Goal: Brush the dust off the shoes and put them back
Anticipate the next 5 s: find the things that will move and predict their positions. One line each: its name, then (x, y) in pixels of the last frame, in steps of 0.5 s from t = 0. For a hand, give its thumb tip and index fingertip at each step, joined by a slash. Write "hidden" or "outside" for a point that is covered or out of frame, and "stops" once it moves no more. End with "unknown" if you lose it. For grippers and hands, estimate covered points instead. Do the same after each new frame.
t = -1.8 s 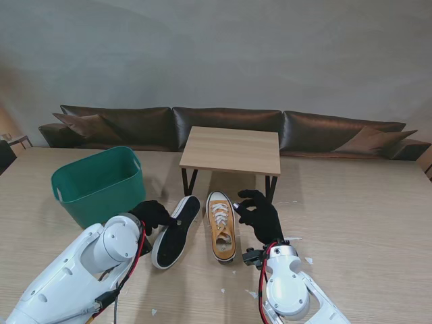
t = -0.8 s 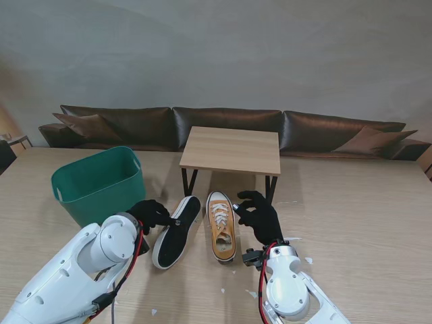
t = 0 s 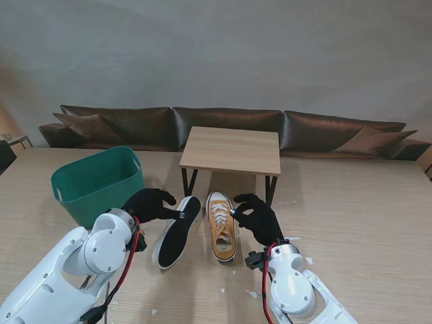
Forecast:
yellow canvas sneaker with black sole: (221, 226) (221, 226) (221, 226) (221, 226) (222, 228) (224, 230) (230, 229) (235, 221) (233, 215) (234, 208) (234, 204)
left black-gloved robot hand: (184, 215)/(175, 203) (188, 215)/(183, 201) (189, 218)/(183, 205) (190, 220)/(184, 207) (189, 220)/(182, 207) (189, 218)/(182, 207) (194, 221)/(190, 204) (203, 229)/(210, 198) (215, 229)/(226, 192) (226, 225)/(233, 188) (231, 223)/(234, 185)
right black-gloved robot hand: (231, 211)/(234, 199) (227, 240)/(225, 224) (231, 261)/(228, 241) (227, 264)/(224, 245) (225, 265)/(222, 246) (222, 263)/(223, 244) (225, 251)/(231, 231) (230, 226)/(242, 212) (234, 208)/(247, 197) (236, 199)/(248, 188) (236, 196)/(248, 186)

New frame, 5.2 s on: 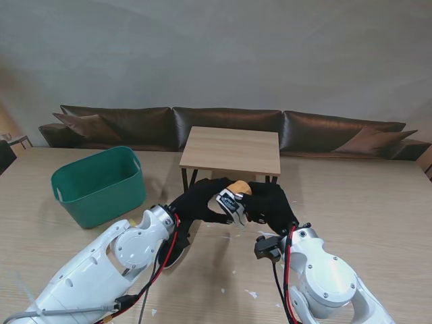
yellow canvas sneaker with black sole: (234, 203) (229, 205) (230, 203) (229, 201) (230, 204) (230, 212) (231, 217) (233, 225) (232, 240) (226, 247) (224, 246)
left black-gloved robot hand: (232, 221)/(235, 183) (232, 228)/(234, 187) (236, 225)/(230, 191) (238, 220)/(228, 187) (239, 217)/(229, 186) (240, 219)/(230, 189) (239, 219)/(231, 194) (230, 209)/(229, 193) (215, 200)/(216, 187) (205, 203)/(204, 192) (201, 207)/(200, 197)
right black-gloved robot hand: (236, 196)/(247, 186) (233, 198)/(242, 187) (236, 193)/(244, 184) (239, 186)/(243, 176) (236, 187)/(243, 175) (228, 196)/(244, 180) (228, 200)/(246, 187) (230, 203)/(247, 193) (226, 215)/(243, 205) (216, 222)/(234, 211) (215, 219)/(232, 208)

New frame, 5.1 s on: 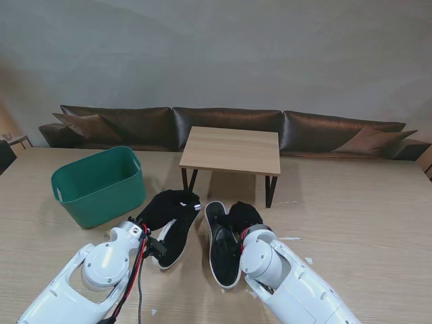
left black-gloved robot hand: (200, 207)/(199, 198) (201, 208)/(199, 200) (201, 208)/(199, 200) (202, 208)/(200, 201) (202, 209)/(200, 201) (203, 209)/(199, 201) (203, 209)/(199, 202) (203, 210)/(198, 202) (201, 212)/(197, 202) (186, 222)/(180, 210) (166, 235)/(159, 219)
right black-gloved robot hand: (215, 218)/(232, 207) (221, 219)/(234, 207) (226, 220)/(235, 208) (229, 221)/(236, 208) (232, 221)/(237, 209) (232, 216)/(238, 206) (231, 210)/(239, 201) (230, 203)/(240, 196) (240, 212)/(241, 196) (244, 215)/(243, 198) (246, 217)/(246, 200)

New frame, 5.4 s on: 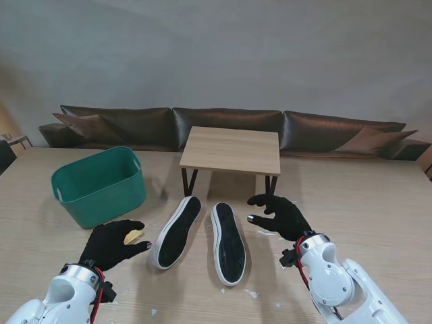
left black-gloved robot hand: (151, 245)/(143, 226) (123, 254)/(115, 233) (101, 261)/(92, 241) (99, 258)/(91, 237) (102, 256)/(95, 237) (104, 249)/(98, 232) (105, 246)/(103, 230) (105, 248)/(107, 231) (107, 255)/(107, 237) (105, 261)/(104, 242) (104, 257)/(102, 238)
right black-gloved robot hand: (248, 218)/(248, 202) (248, 219)/(247, 203) (247, 220)/(246, 205) (246, 221)/(246, 206) (246, 220)/(246, 206) (247, 218)/(246, 205) (247, 217)/(247, 205) (246, 217)/(247, 205) (246, 218)/(246, 207) (245, 219)/(245, 209) (245, 220)/(244, 211)

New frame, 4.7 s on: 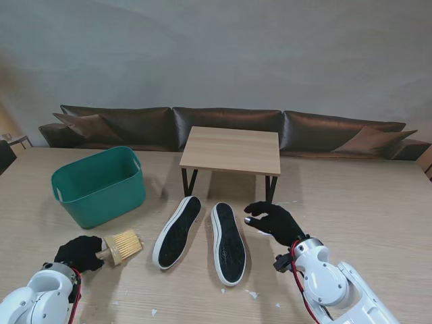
wooden brush with yellow bristles: (119, 248) (120, 240) (123, 250) (123, 253) (123, 257) (123, 259) (122, 257) (116, 252) (124, 236) (148, 217) (167, 209)
left black-gloved robot hand: (103, 262)/(101, 243) (105, 253)/(103, 234) (104, 262)/(103, 241) (106, 266)/(105, 246) (107, 270)/(107, 251) (108, 273)/(108, 254) (106, 270)/(105, 254) (102, 265)/(100, 248) (111, 248)/(108, 232) (135, 228)/(133, 213) (154, 218)/(153, 203)

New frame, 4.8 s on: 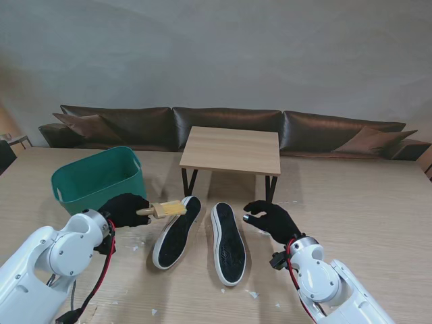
wooden brush with yellow bristles: (163, 210) (174, 206) (181, 208) (178, 218) (175, 226) (173, 232) (177, 220) (177, 204) (177, 202) (176, 213) (173, 225)
left black-gloved robot hand: (150, 220)/(149, 205) (161, 215)/(161, 200) (168, 216)/(169, 200) (165, 226)/(166, 210) (161, 234)/(163, 218) (157, 239)/(159, 223) (160, 228)/(163, 212) (162, 212)/(164, 196) (163, 210)/(165, 195) (161, 220)/(164, 205) (156, 232)/(160, 216)

